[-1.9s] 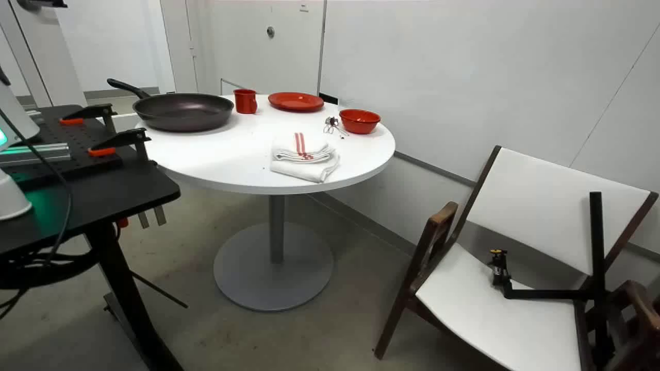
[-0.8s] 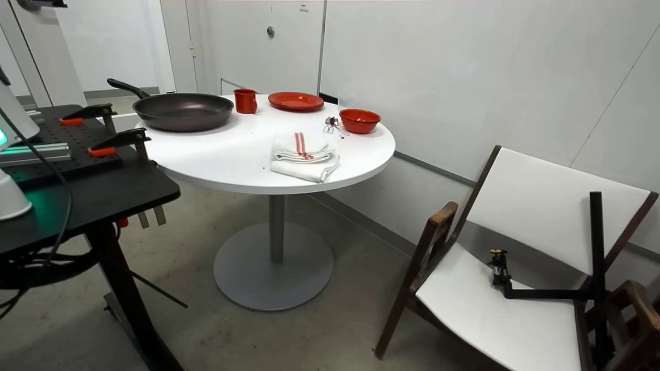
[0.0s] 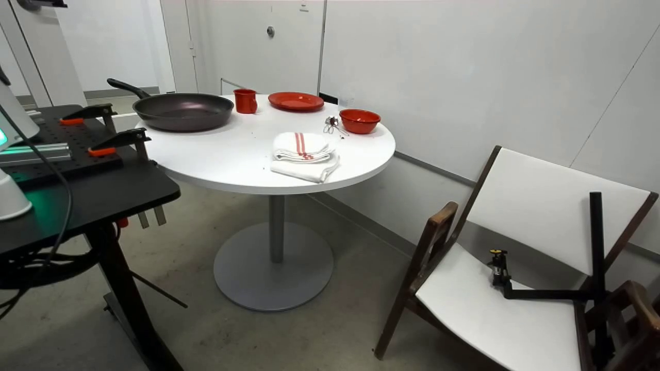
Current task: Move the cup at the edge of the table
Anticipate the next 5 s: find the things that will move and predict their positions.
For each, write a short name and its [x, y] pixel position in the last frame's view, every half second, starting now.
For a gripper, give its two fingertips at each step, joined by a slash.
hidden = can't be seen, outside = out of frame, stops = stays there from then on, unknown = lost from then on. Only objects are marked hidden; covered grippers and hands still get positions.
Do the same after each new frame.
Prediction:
gripper: outside outside outside/[237, 1] [259, 27]/[232, 23] [257, 35]/[230, 31] [258, 38]/[232, 34] [264, 55]/[241, 52] [263, 64]/[243, 63] [259, 76]/[240, 74] [261, 86]/[243, 84] [267, 94]/[249, 92]

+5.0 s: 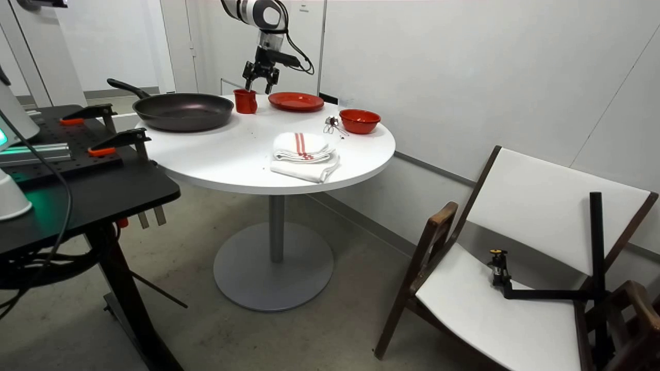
red mug: [245, 101] [245, 101] [245, 101] [245, 101] [245, 101] [245, 101] [244, 99] [245, 99] [254, 94] [261, 91] [266, 88]
gripper: [267, 94]/[249, 92] [267, 95]/[250, 94] [264, 98]/[247, 96] [262, 101]/[245, 99] [261, 102]/[246, 100] [256, 103]/[246, 102] [252, 103]/[249, 103] [253, 103]/[250, 102] [262, 98]/[259, 98] [273, 94]/[270, 93] [272, 92]/[269, 91]

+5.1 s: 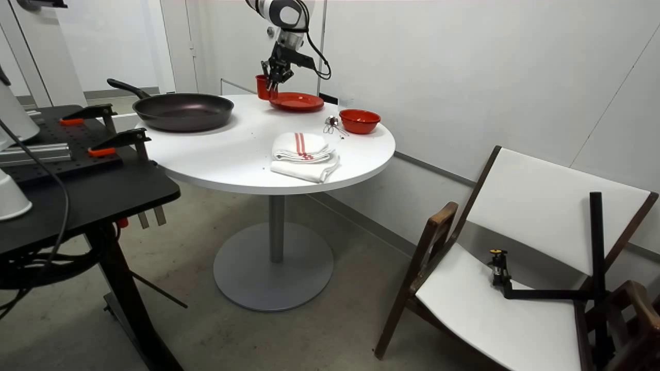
red mug: [267, 88] [266, 88] [266, 91] [264, 93] [261, 96] [258, 101] [254, 107] [252, 110] [252, 110] [253, 113] [254, 121]
gripper: [272, 92]/[269, 91] [268, 92]/[265, 91] [266, 97]/[263, 96] [262, 99]/[259, 97] [258, 100]/[254, 99] [252, 104]/[248, 102] [247, 110]/[243, 108] [242, 113]/[239, 111] [242, 113]/[239, 110] [244, 116]/[240, 113] [249, 123]/[245, 120]

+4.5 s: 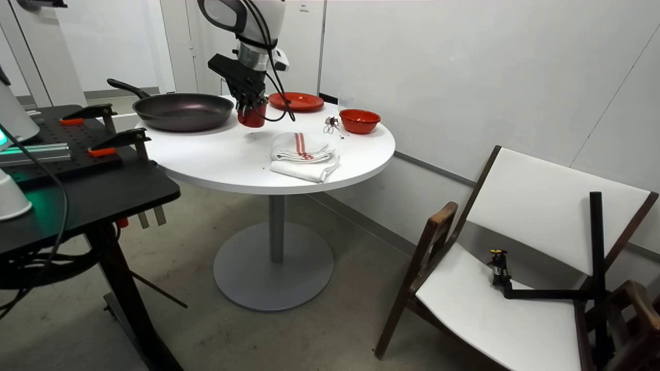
red mug: [253, 112] [253, 121] [254, 129] [252, 136] [248, 141] [244, 146] [244, 152] [243, 158] stops
gripper: [243, 115]/[240, 113] [249, 122]/[245, 120] [245, 132]/[242, 129] [237, 141]/[234, 138] [232, 145]/[228, 143] [228, 151]/[224, 148] [224, 156]/[221, 153] [224, 162]/[221, 159] stops

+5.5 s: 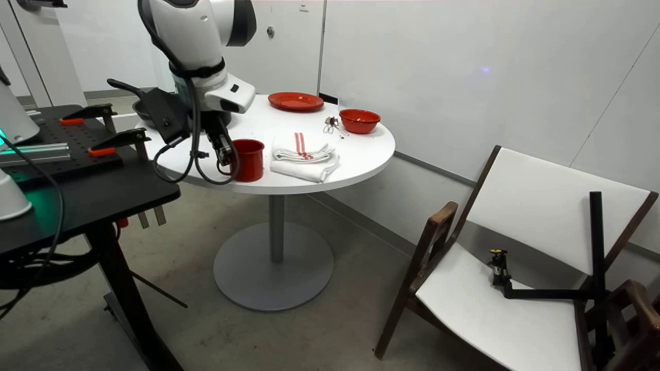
gripper: [225, 164]/[223, 161] [228, 167]/[220, 157] [231, 170]/[215, 148] [232, 171]/[216, 149] [226, 169]/[211, 148] [219, 160]/[204, 142] [213, 144]/[197, 130] [221, 132]/[205, 121] [224, 121]/[206, 114] [224, 109]/[204, 106] [220, 103]/[198, 100]

